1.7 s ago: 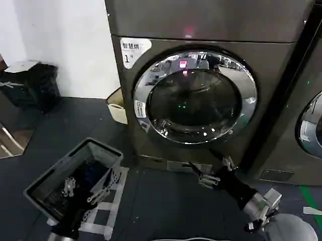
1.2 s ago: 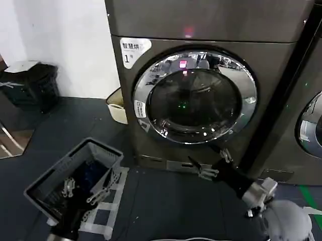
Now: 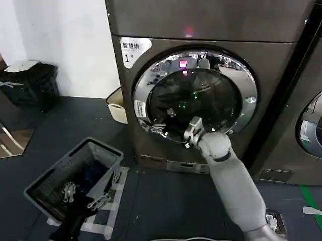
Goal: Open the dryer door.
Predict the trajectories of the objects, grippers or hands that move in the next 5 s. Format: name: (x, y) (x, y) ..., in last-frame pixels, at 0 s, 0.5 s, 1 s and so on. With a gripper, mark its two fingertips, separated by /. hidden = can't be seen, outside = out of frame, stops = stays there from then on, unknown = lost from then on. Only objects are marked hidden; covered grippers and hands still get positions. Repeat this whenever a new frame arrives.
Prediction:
round chrome-rimmed dryer door: (195, 97) (195, 97) (195, 99) (194, 103) (197, 114) (203, 126) (204, 129) (207, 131) (223, 141) (258, 148) (294, 156)
robot's left gripper: (87, 167)/(112, 173) (90, 168)/(114, 175) (85, 166)/(109, 172) (81, 161)/(103, 166) (74, 140)/(92, 143) (93, 127)/(107, 132) (129, 133)/(141, 139) (160, 134)/(171, 144) (181, 143)/(192, 156) (217, 165)/(229, 185) (255, 168)/(268, 189)
robot's right gripper: (144, 116)/(156, 105) (137, 116)/(149, 106) (135, 122)/(146, 110) (133, 137)/(141, 123) (146, 167)/(148, 147) (172, 195)/(169, 169) (197, 203)/(195, 176) (258, 159)/(270, 143) outside outside outside

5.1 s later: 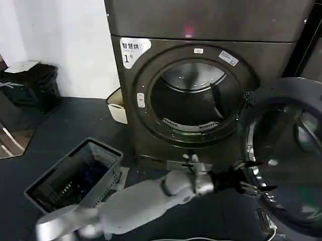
round chrome-rimmed dryer door: (299, 155) (304, 148) (307, 141) (308, 138) (308, 135) stops
robot's left gripper: (263, 169)/(277, 190) (291, 158)/(308, 179) (280, 144)/(297, 161) (266, 135)/(282, 150) (278, 137)/(295, 154) (299, 135)/(321, 156) (237, 133)/(253, 151) (181, 145)/(193, 162) (135, 162)/(144, 181) (89, 174)/(93, 193) (70, 179)/(73, 199)

